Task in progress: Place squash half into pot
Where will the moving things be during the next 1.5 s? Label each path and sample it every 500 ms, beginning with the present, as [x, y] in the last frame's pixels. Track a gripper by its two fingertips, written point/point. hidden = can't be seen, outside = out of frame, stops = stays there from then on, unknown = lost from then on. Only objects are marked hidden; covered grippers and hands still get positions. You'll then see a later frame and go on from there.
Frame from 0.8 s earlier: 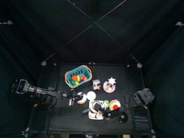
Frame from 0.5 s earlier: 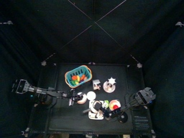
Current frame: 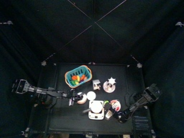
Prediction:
robot's right gripper: [104, 107]/[106, 104] [110, 106]/[113, 104] [113, 105]/[116, 102] [112, 105]/[116, 102]

